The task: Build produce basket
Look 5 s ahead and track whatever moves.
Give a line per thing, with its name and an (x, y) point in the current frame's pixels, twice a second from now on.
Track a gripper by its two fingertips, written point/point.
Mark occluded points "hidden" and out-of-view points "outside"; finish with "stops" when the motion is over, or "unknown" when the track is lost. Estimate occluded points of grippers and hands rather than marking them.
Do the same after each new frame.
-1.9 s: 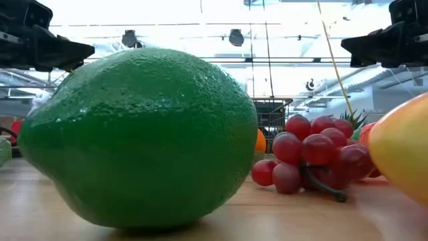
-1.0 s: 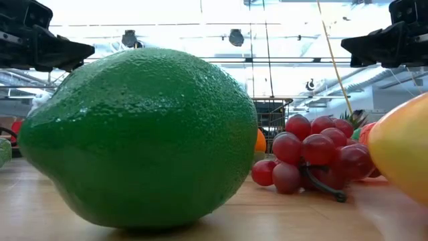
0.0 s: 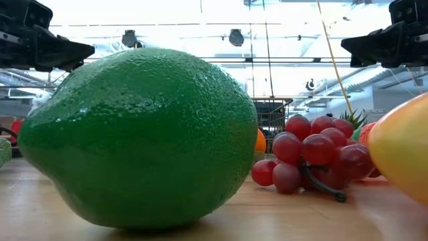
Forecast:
robot's left gripper: (93, 50)/(90, 49) (93, 50)/(90, 49) (93, 50)/(90, 49) (93, 50)/(90, 49) (93, 50)/(90, 49) (93, 50)/(90, 49) (93, 50)/(90, 49) (93, 50)/(90, 49) (93, 49)/(90, 48) (98, 38)/(97, 36) outside
robot's right gripper: (340, 47)/(340, 47) (340, 47)/(340, 47) (340, 47)/(340, 47) (340, 47)/(340, 47) (339, 44)/(339, 44) (341, 16)/(341, 16) outside outside outside outside outside

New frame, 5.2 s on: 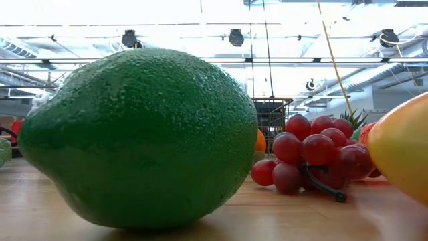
robot's right gripper: outside outside outside (271, 1)/(272, 5) (257, 57)/(258, 67) (266, 102)/(265, 109) (257, 124)/(256, 128) (246, 133)/(247, 135) (246, 133)/(246, 134) (243, 131)/(243, 131) (256, 69)/(256, 69)

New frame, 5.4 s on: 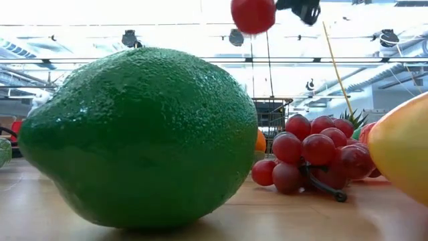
red apple: (253, 12) hidden hidden (235, 20) (239, 68) (246, 102) (248, 119) (258, 130) hidden (253, 137) (255, 139)
robot's left gripper: outside outside outside outside outside outside outside outside outside (159, 15)/(160, 13) (133, 31)/(134, 30)
robot's right gripper: outside outside outside (246, 4)/(246, 4) (251, 64)/(251, 64) (258, 92)/(258, 92) (260, 106)/(260, 106) (272, 116)/(274, 117) (268, 101)/(274, 104) (259, 51)/(265, 56) (254, 1)/(260, 11)

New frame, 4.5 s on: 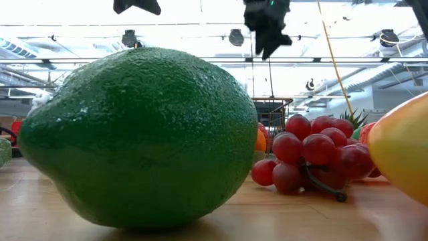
robot's left gripper: (159, 15)/(160, 13) (133, 31)/(134, 30) (99, 44)/(99, 43) (95, 71)/(92, 67) (115, 78)/(101, 76) (128, 96)/(108, 98) (139, 111)/(121, 117) (133, 120)/(110, 123) (128, 132)/(101, 135) stops
robot's right gripper: (259, 51)/(265, 56) (254, 1)/(260, 11) outside outside outside outside outside outside stops

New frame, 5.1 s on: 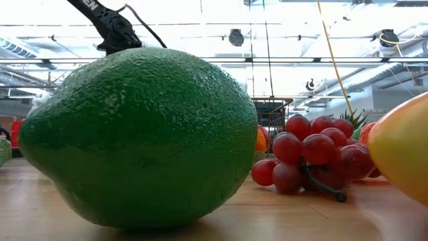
dark purple fruit: hidden hidden hidden hidden hidden hidden (175, 54) (191, 58) hidden hidden hidden
robot's left gripper: (128, 134)/(103, 138) (123, 142)/(97, 146) (123, 142)/(104, 146) (130, 132)/(114, 137) (144, 107)/(137, 110) (161, 71)/(159, 72) (178, 46)/(183, 44) (196, 64)/(205, 59) (201, 89)/(214, 84) (196, 108)/(209, 106) (195, 112)/(207, 111)

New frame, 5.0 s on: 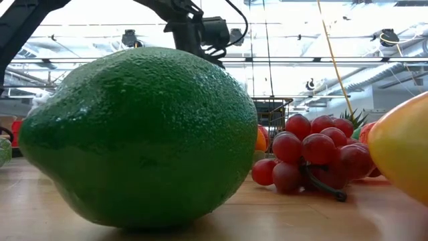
robot's left gripper: (195, 112)/(207, 111) (193, 118)/(207, 118) (184, 115)/(202, 114) (192, 72)/(205, 66) (176, 18)/(183, 12) (142, 1)/outside outside outside outside outside outside
robot's right gripper: outside outside outside outside outside outside outside outside outside/(387, 11) outside/(402, 43) outside/(420, 54)

